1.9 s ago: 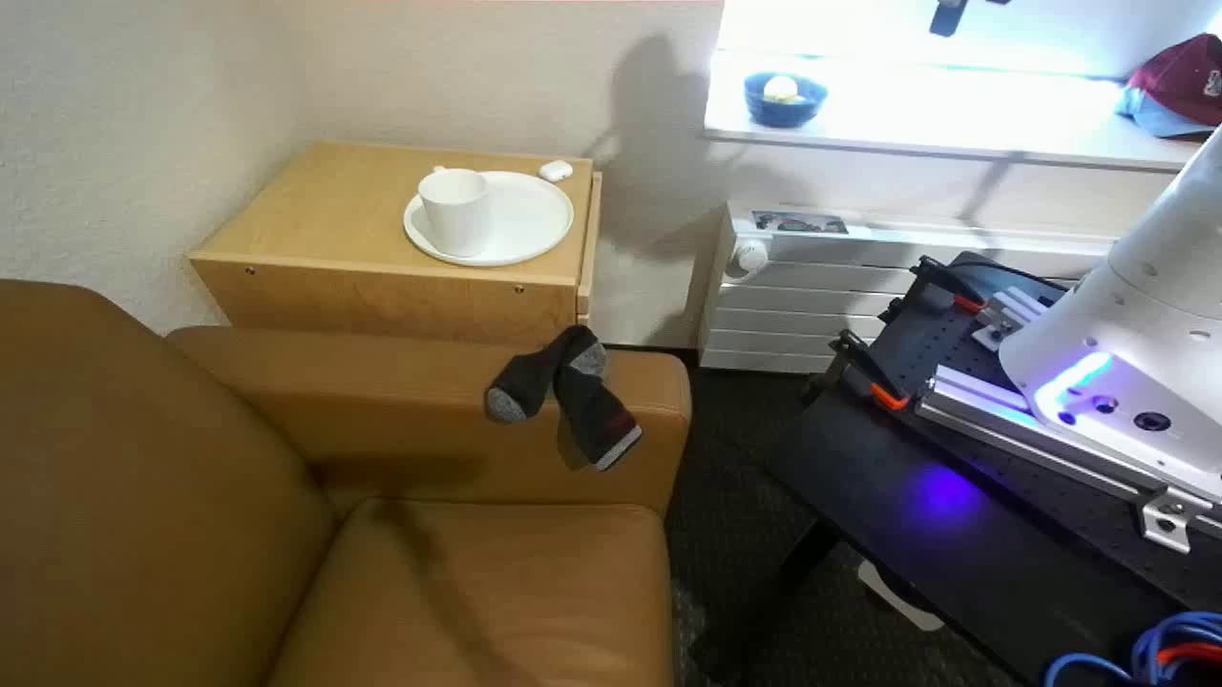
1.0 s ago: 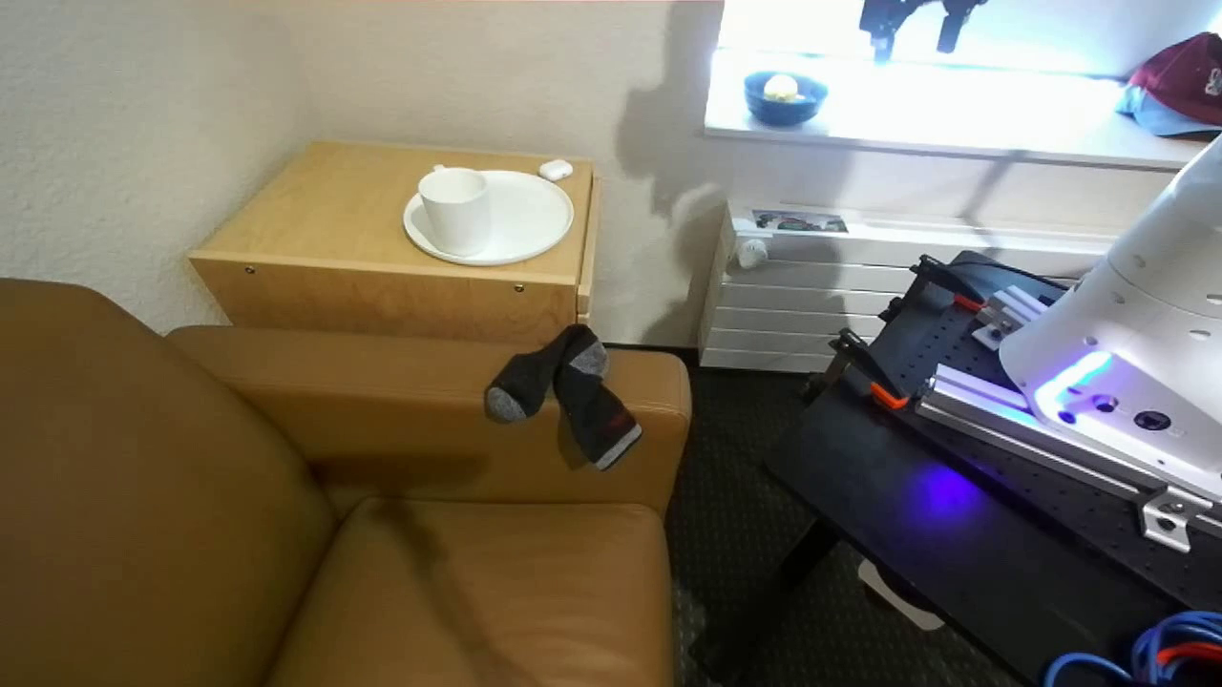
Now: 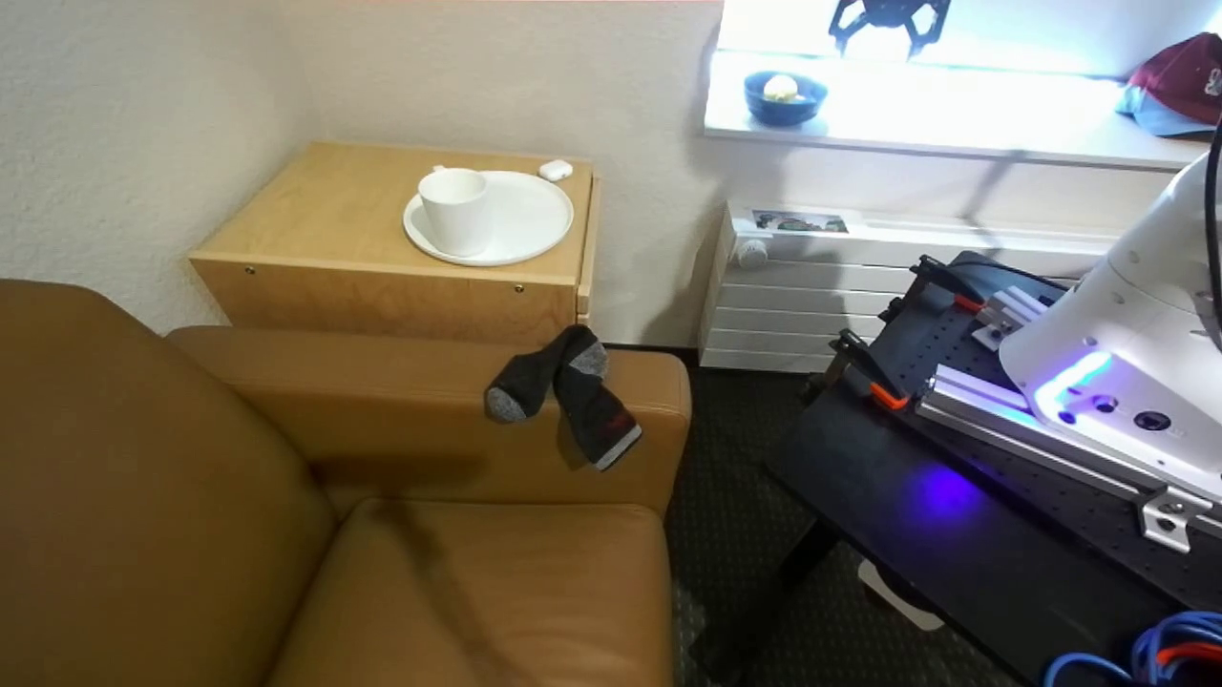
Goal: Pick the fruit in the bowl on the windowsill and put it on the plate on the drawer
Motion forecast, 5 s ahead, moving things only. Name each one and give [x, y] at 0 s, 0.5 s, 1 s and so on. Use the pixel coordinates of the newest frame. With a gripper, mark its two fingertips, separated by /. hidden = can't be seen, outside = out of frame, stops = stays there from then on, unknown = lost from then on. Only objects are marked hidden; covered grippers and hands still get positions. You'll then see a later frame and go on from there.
gripper: [898, 72]/[840, 68] [863, 73]/[818, 57] [854, 56]/[810, 37] [837, 57]/[800, 38] [797, 60]/[766, 36] [795, 77]/[763, 56] [793, 94]/[763, 74] [795, 104]/[765, 85] stops

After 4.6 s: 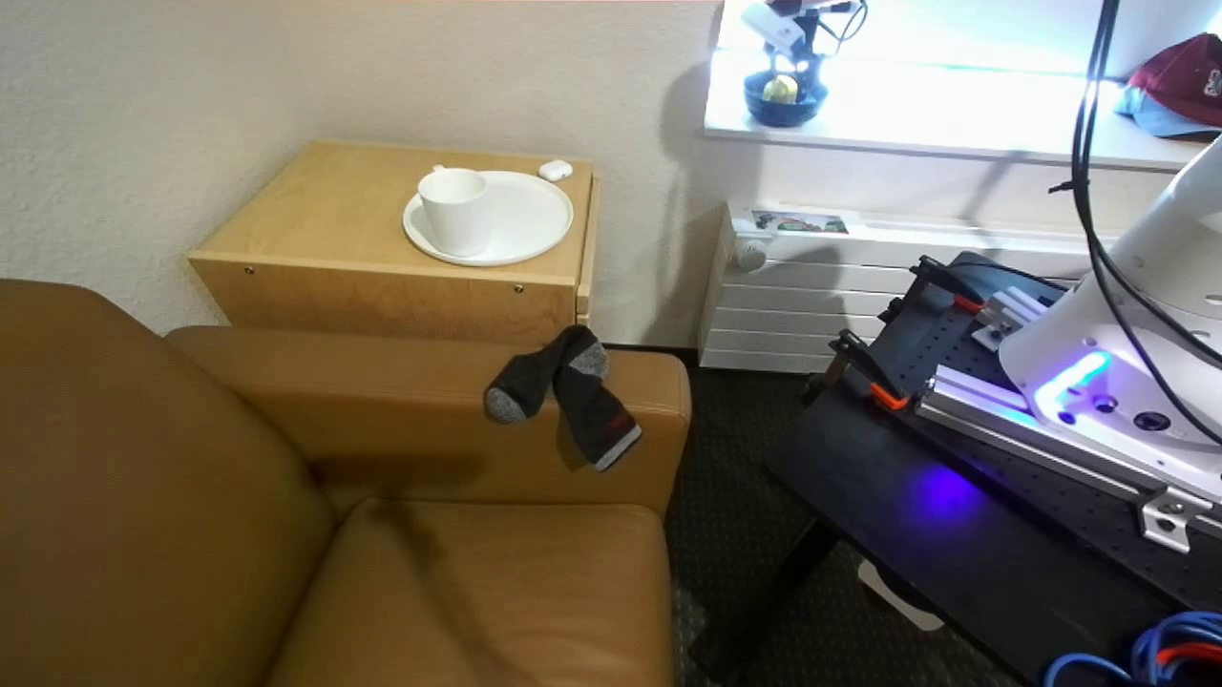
yellow lemon: [781, 92] [781, 88] [781, 85] [786, 70] [800, 34] hidden hidden hidden hidden [598, 21] [588, 83]
gripper: [799, 100]/[771, 80] [792, 100]/[770, 81] [788, 98]/[771, 82] [793, 83]/[778, 63] [816, 13]/outside outside outside outside outside [625, 18]/outside [610, 90]/[574, 85]

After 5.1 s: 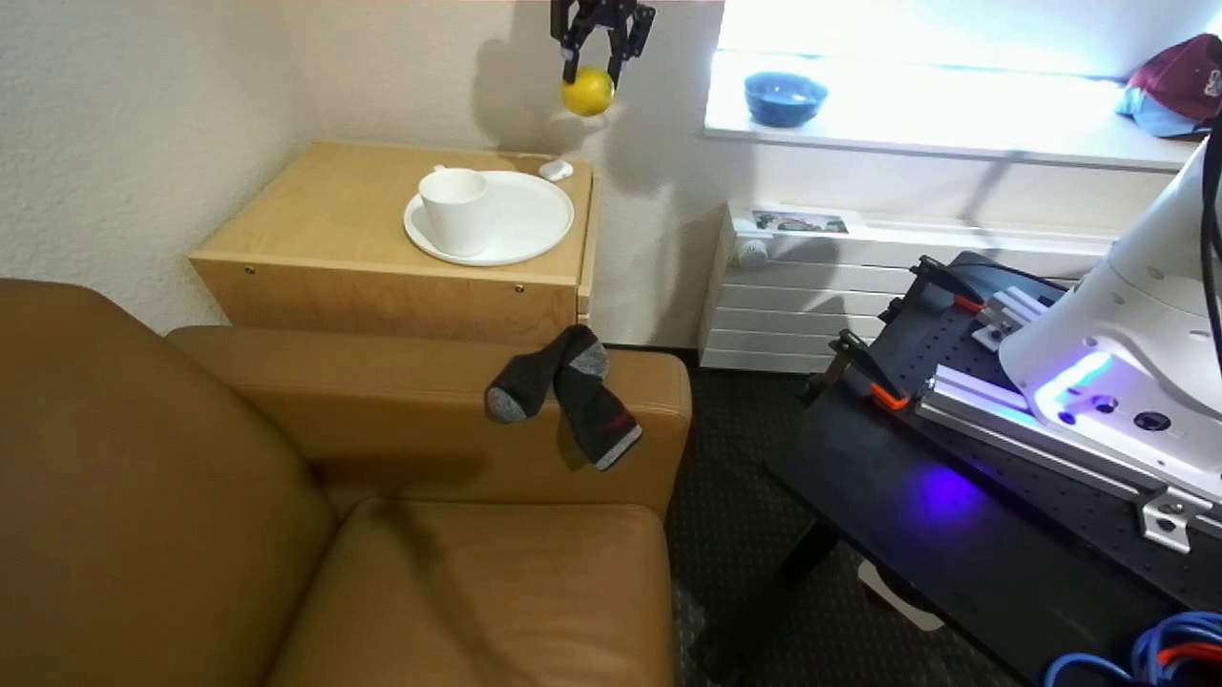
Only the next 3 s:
yellow lemon: [586, 92] [562, 109] [538, 125] [516, 144] [516, 179] [516, 188] [516, 193]
gripper: [608, 87]/[572, 82] [599, 108]/[564, 107] [548, 133]/[513, 139] [535, 135]/[500, 139] [533, 173]/[499, 179] [528, 187]/[495, 194] [528, 178]/[477, 185]

